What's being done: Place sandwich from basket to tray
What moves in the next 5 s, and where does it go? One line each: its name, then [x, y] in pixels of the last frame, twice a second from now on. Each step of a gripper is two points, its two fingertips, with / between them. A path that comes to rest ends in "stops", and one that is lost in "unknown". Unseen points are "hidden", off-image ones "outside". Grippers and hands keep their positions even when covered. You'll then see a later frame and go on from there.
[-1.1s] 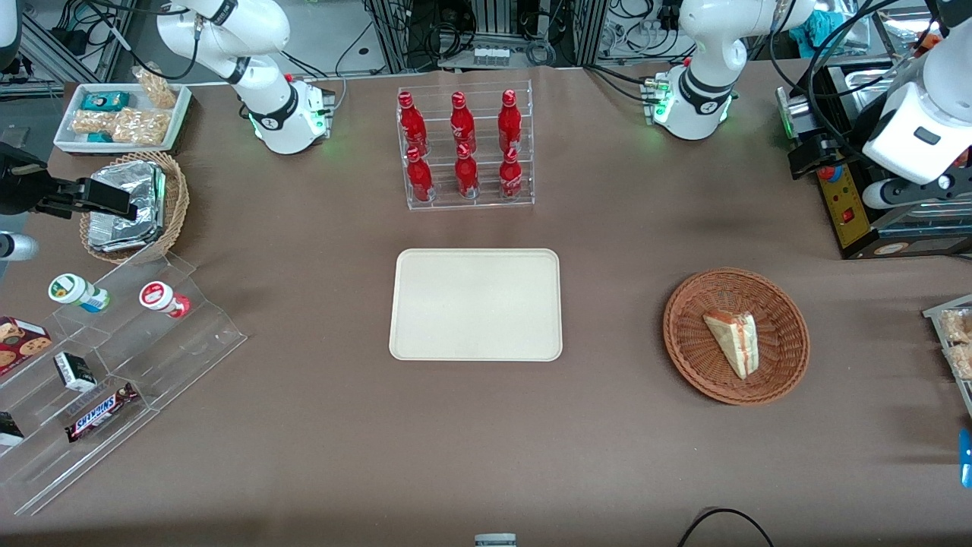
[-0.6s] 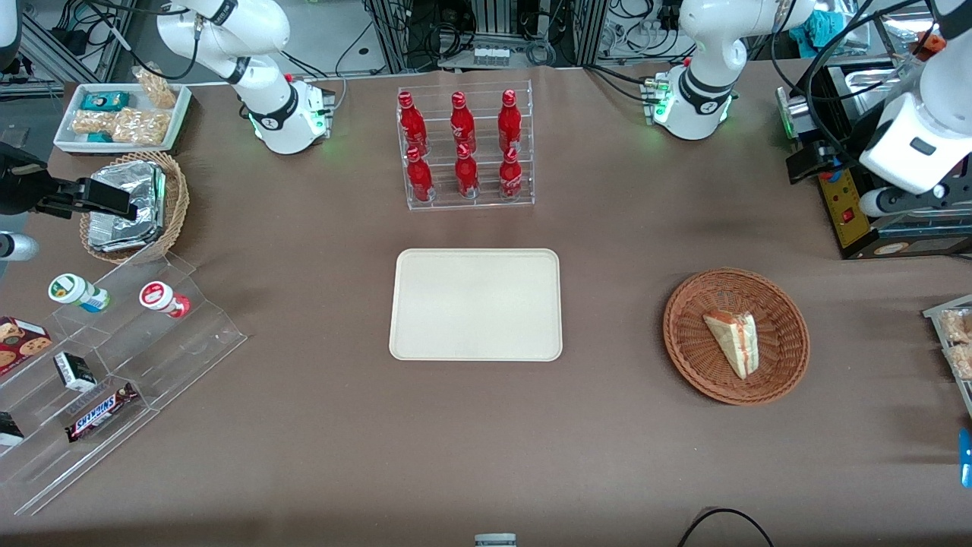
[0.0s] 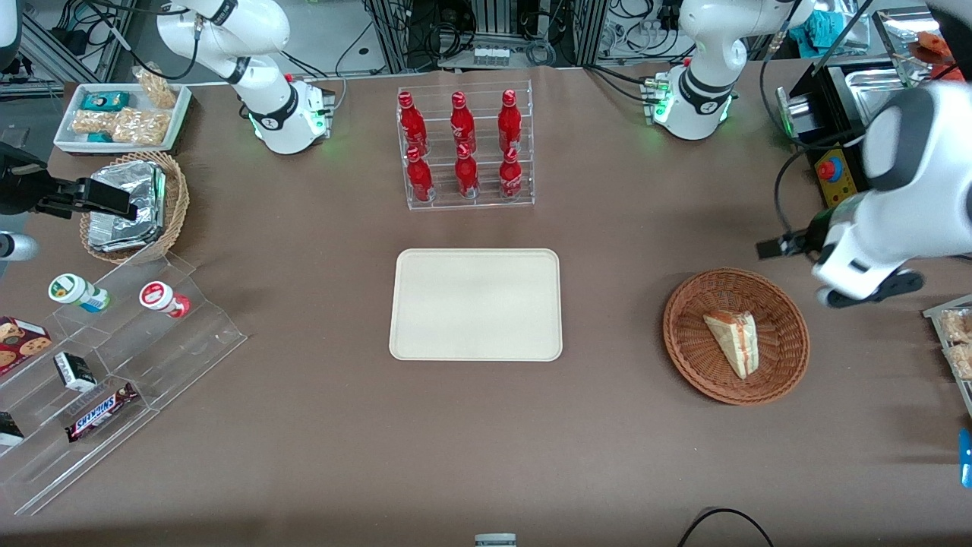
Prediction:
wedge sandwich: [734, 340] [734, 340] [718, 339] [683, 336] [647, 333] [597, 326] [533, 318] [488, 305] [477, 300] stops
round brown wicker basket: [737, 336] [737, 336] [727, 335] [704, 333] [681, 331] [671, 330] stops
gripper: [764, 248]/[816, 235] [726, 292]/[767, 278] [716, 319]/[752, 304] [722, 329]/[741, 320] [668, 324]/[679, 321] [583, 299]/[590, 297] [515, 297]/[524, 296] [479, 282]/[489, 281] [468, 283]/[493, 281] [536, 298]/[583, 283] [686, 252]/[742, 234]

